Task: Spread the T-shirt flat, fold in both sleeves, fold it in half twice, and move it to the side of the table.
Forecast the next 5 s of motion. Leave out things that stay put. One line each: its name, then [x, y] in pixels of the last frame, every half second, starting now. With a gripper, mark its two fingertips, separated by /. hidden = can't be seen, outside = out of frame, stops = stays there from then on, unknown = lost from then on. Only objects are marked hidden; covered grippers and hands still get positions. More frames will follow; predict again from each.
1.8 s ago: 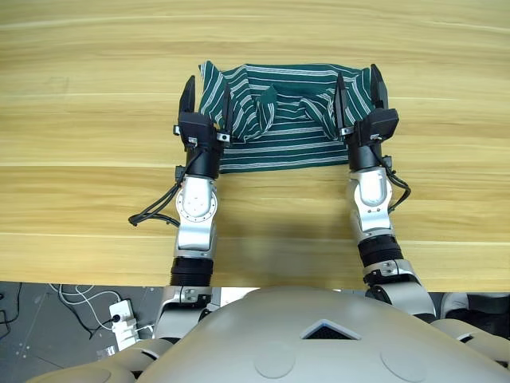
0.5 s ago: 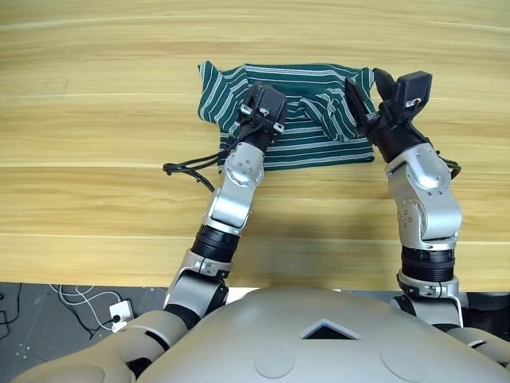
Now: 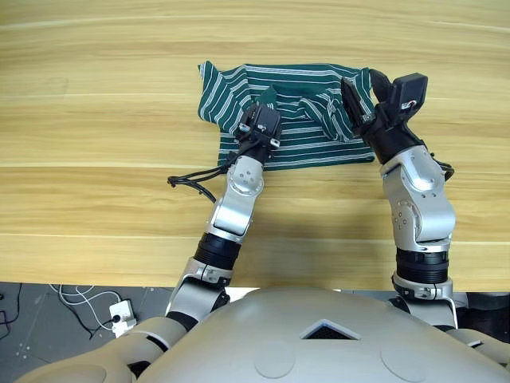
green striped T-shirt: [290, 117] [290, 117] [290, 117] [292, 117] [293, 117] [293, 117] [293, 117] [294, 117] [294, 117] [294, 115] [303, 67]
left gripper: [254, 104]/[271, 113] [257, 108]/[273, 117] [261, 112]/[273, 117] [273, 110]/[276, 112] [270, 96]/[274, 98] [270, 89]/[273, 90] [269, 92]/[272, 93] [273, 88]/[276, 89] [273, 89]/[276, 90] [264, 81]/[267, 83] outside
right gripper: [343, 77]/[371, 69] [336, 86]/[363, 77] [331, 93]/[358, 84] [324, 108]/[349, 99] [319, 102]/[342, 99] [321, 97]/[343, 97] [324, 96]/[347, 94] [328, 87]/[349, 89] [332, 91]/[345, 91] [345, 81]/[349, 80] outside

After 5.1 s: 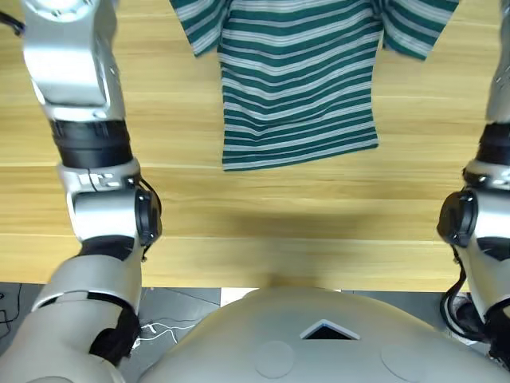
green striped T-shirt: [305, 56] [292, 5] [292, 44] [298, 95] [295, 148] [290, 160] [292, 163] [292, 163] [292, 163] [293, 163] [273, 164]
left gripper: outside outside outside [174, 65]/[176, 69] [219, 192]/[221, 195] [220, 221]/[220, 240] [204, 137]/[228, 190] [219, 109]/[237, 158] [244, 84]/[257, 130] [233, 91]/[246, 136] [200, 100]/[221, 141]
right gripper: outside outside outside [414, 80]/[415, 75] [364, 185]/[364, 180] [357, 219]/[357, 208] [371, 165]/[376, 144] [361, 121]/[371, 95] [335, 120]/[345, 94] [343, 124]/[355, 100] [361, 122]/[373, 101]

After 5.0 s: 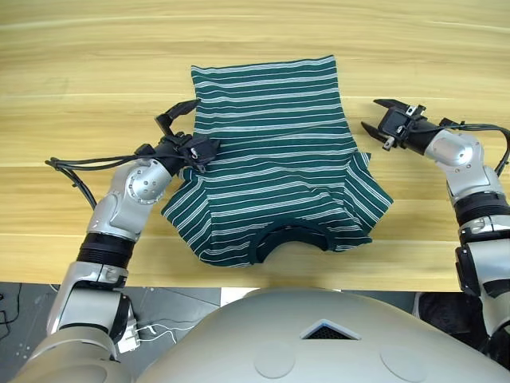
green striped T-shirt: [273, 164] [273, 164] [273, 164] [285, 169] [294, 171] [301, 172] [305, 172] [301, 172] [282, 169] [267, 164] [267, 164]
left gripper: [200, 100]/[221, 141] [130, 67]/[186, 104] [189, 143]/[220, 183] [209, 174]/[230, 212] [208, 168]/[233, 204] [205, 156]/[237, 191] [212, 149]/[244, 184] [219, 147]/[246, 183] [176, 131]/[207, 167] [131, 117]/[171, 146] [118, 160]/[153, 157]
right gripper: [361, 122]/[373, 101] [373, 117]/[391, 99] [370, 174]/[380, 153] [378, 191]/[385, 169] [377, 172]/[388, 150] [373, 148]/[388, 126] [386, 103]/[410, 79] [424, 33]/[460, 13] [447, 6]/[488, 0] [438, 23]/[475, 4] [436, 33]/[473, 16]

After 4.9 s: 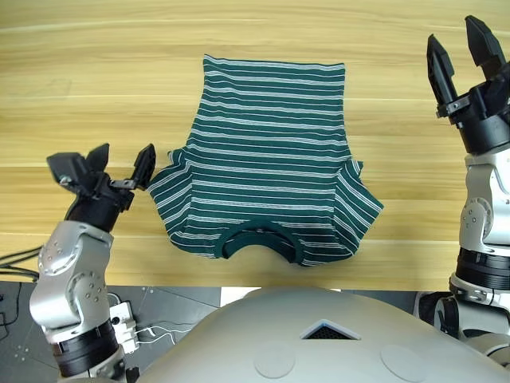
left gripper: [108, 144]/[152, 144] [150, 205]/[157, 196] [153, 195]/[163, 180] [153, 188]/[163, 171] [152, 185]/[161, 174] [154, 184]/[158, 181] [156, 169]/[160, 167] [197, 174]/[200, 175] [228, 195]/[231, 197] [224, 198]/[235, 204] [251, 196]/[277, 226]
right gripper: [432, 34]/[468, 16] [449, 33]/[486, 16] [446, 38]/[483, 23] [445, 39]/[483, 24] [445, 34]/[483, 17] [438, 38]/[475, 21] [429, 45]/[465, 29] [419, 51]/[453, 34] [414, 58]/[447, 42] [414, 64]/[448, 47] [387, 105]/[408, 93]

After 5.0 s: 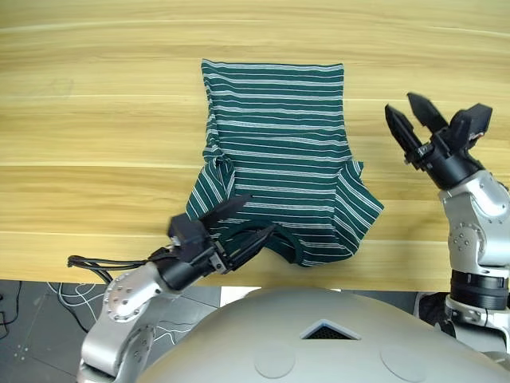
green striped T-shirt: [276, 166] [276, 166] [275, 166] [274, 165] [271, 164] [269, 164] stops
left gripper: [251, 196]/[277, 226] [96, 129]/[142, 130] [103, 133]/[148, 134] [110, 136]/[153, 136] [116, 136]/[159, 138] [129, 139]/[172, 143] [142, 142]/[184, 148] [154, 170]/[187, 168] [167, 203]/[187, 192] [180, 237]/[188, 215] [183, 240]/[188, 222]
right gripper: [387, 105]/[408, 93] [378, 199]/[391, 196] [372, 202]/[380, 199] [364, 197]/[368, 194] [348, 173]/[351, 170] [325, 198]/[327, 191] [301, 223]/[303, 213] [312, 229]/[313, 228] [331, 229]/[331, 240] [351, 230]/[350, 253] [348, 229]/[348, 248]

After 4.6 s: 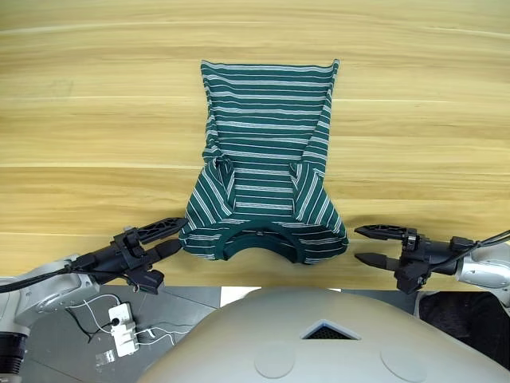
green striped T-shirt: [265, 164] [265, 164] [265, 164] [266, 163] [267, 158] [267, 154] [266, 148] [267, 159] [268, 162] [272, 131] [266, 130]
left gripper: [182, 243]/[188, 220] [184, 239]/[188, 223] [185, 234]/[188, 226] [187, 226]/[189, 222] [191, 212]/[191, 208] [187, 197]/[187, 193] [172, 180]/[171, 174] [155, 203]/[153, 198] [152, 202]/[149, 197] [168, 116]/[165, 111] [188, 104]/[186, 100]
right gripper: [355, 230]/[354, 255] [347, 229]/[346, 247] [339, 228]/[338, 238] [333, 221]/[334, 226] [332, 206]/[333, 210] [340, 188]/[341, 193] [356, 164]/[357, 170] [389, 158]/[388, 164] [394, 143]/[394, 149] [370, 74]/[369, 78] [338, 81]/[336, 85]

